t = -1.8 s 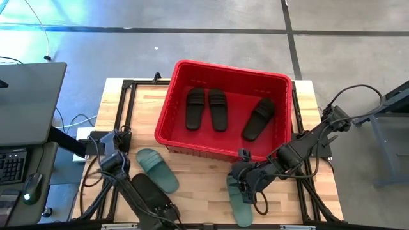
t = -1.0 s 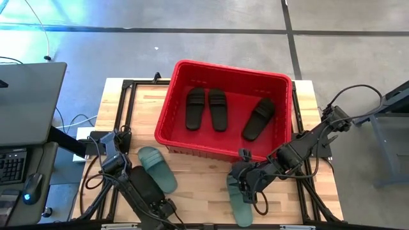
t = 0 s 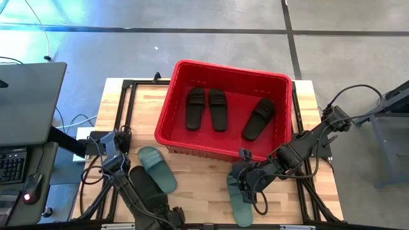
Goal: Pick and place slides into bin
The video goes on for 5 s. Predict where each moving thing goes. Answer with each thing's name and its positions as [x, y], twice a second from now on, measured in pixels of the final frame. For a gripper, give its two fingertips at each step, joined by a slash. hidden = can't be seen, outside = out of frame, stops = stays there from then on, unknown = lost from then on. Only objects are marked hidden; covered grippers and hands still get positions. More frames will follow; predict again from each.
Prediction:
teal slide sandal: [240, 196] [240, 196] [240, 196] [239, 195] [238, 196] [233, 193] [226, 160] [225, 113] [235, 109] [237, 112] [238, 115]
left gripper: [167, 206]/[157, 211] [162, 189]/[152, 198] [158, 174]/[150, 184] [159, 167]/[151, 176] stops
right gripper: [229, 184]/[228, 174] [242, 205]/[240, 193] [237, 199]/[241, 190] [232, 188]/[241, 183] [234, 184]/[238, 181] [230, 177]/[234, 175] [227, 145]/[230, 143] [226, 101]/[230, 99] [233, 101]/[237, 100] [233, 105]/[238, 104] [230, 108]/[241, 107]

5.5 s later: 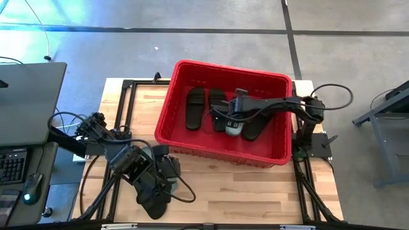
black slide sandal: [148, 192] [148, 192] [148, 192] [148, 192] [148, 192] [148, 192] [148, 192] [148, 192] [153, 193] [163, 179] [189, 136]
left gripper: [161, 168]/[152, 178] [160, 183]/[150, 194] [150, 181]/[141, 192] [147, 178]/[138, 189] [144, 174]/[134, 186] [142, 174]/[132, 185] [142, 177]/[133, 187] [142, 180]/[136, 188] [144, 183]/[142, 187] [158, 184]/[157, 188] [191, 139]/[191, 143]
right gripper: [228, 109]/[240, 106] [224, 127]/[229, 115] [228, 163]/[227, 153] [227, 164]/[226, 154] [225, 165]/[225, 155] [224, 165]/[225, 156] [224, 165]/[225, 156] [224, 165]/[225, 156] [224, 165]/[225, 156] [226, 159]/[226, 149] [231, 155]/[235, 145]

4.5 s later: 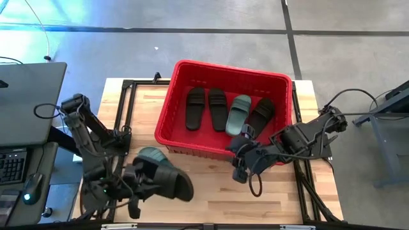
black slide sandal: [163, 179] [189, 136] [198, 131] [204, 135] [210, 139] [210, 140] [210, 140] [210, 140] [210, 140] [208, 139] [206, 139]
left gripper: [158, 184]/[157, 188] [191, 139]/[191, 143] [203, 130]/[202, 134] [210, 131]/[209, 135] [216, 132]/[215, 136] [219, 131]/[212, 139] [221, 130]/[208, 141] [210, 128]/[200, 142] [201, 127]/[194, 142] stops
right gripper: [226, 159]/[226, 149] [231, 155]/[235, 145] [235, 160]/[241, 150] [240, 168]/[245, 158] [244, 176]/[250, 165] [245, 177]/[250, 167] [246, 178]/[250, 169] [218, 186]/[222, 178] [193, 193]/[197, 185] [180, 189]/[183, 181] [173, 187]/[175, 179]

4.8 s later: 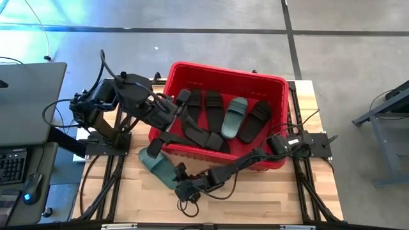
red plastic bin: [220, 116] [219, 115] [218, 115] [218, 115] [218, 115] [218, 115] [218, 115] [217, 115] [214, 114] [212, 114] [210, 113]
teal slide sandal: [234, 118] [233, 117] [232, 117] [232, 117] [232, 117] [232, 117] [232, 117] [231, 117] [229, 116] [226, 115] [225, 114]
teal slide sandal: [160, 168] [160, 168] [160, 168] [165, 174] [172, 184] [194, 170] [226, 141] [242, 128] [243, 127] [245, 128] [246, 133]
right gripper: [173, 187]/[174, 178] [174, 186]/[176, 179] [175, 185]/[177, 180] [181, 191]/[183, 188] [191, 202]/[193, 199] [211, 189]/[213, 186] [237, 159]/[240, 156] [249, 145]/[253, 142] [250, 142]/[253, 139] [250, 143]/[255, 137] [253, 152]/[259, 137]

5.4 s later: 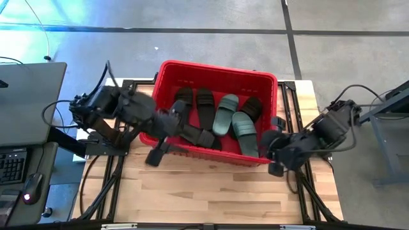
left gripper: [193, 137]/[188, 151] [164, 157]/[155, 169] [118, 140]/[110, 154] [114, 153]/[102, 167] [128, 173]/[117, 181] [148, 173]/[140, 181] [151, 169]/[144, 179] [151, 169]/[145, 178] [152, 170]/[146, 179] [153, 172]/[147, 180] [154, 173]/[148, 181]
right gripper: [259, 153]/[260, 141] [267, 157]/[267, 148] [294, 165]/[291, 157] [299, 177]/[293, 171] [298, 187]/[290, 183] [287, 189]/[281, 184] [284, 190]/[279, 185] [279, 185]/[274, 180] [277, 183]/[272, 178] stops

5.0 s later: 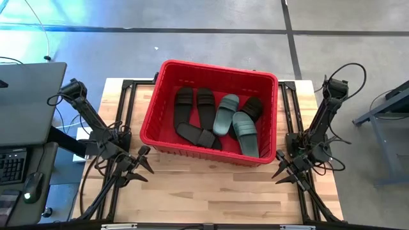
left gripper: [154, 173]/[148, 181] [154, 172]/[148, 178] [155, 171]/[148, 176] [153, 171]/[147, 176] [151, 173]/[144, 178] [154, 170]/[149, 174] [142, 181]/[134, 186] [147, 161]/[142, 169] [153, 142]/[149, 152] [157, 124]/[156, 136] [158, 113]/[157, 124]
right gripper: [275, 183]/[271, 178] [273, 176]/[270, 171] [271, 169]/[268, 163] [270, 166]/[267, 161] [270, 166]/[267, 161] [270, 167]/[267, 161] [269, 165]/[266, 159] [271, 155]/[268, 150] [272, 146]/[270, 140] [273, 138]/[271, 133] [271, 137]/[269, 132]

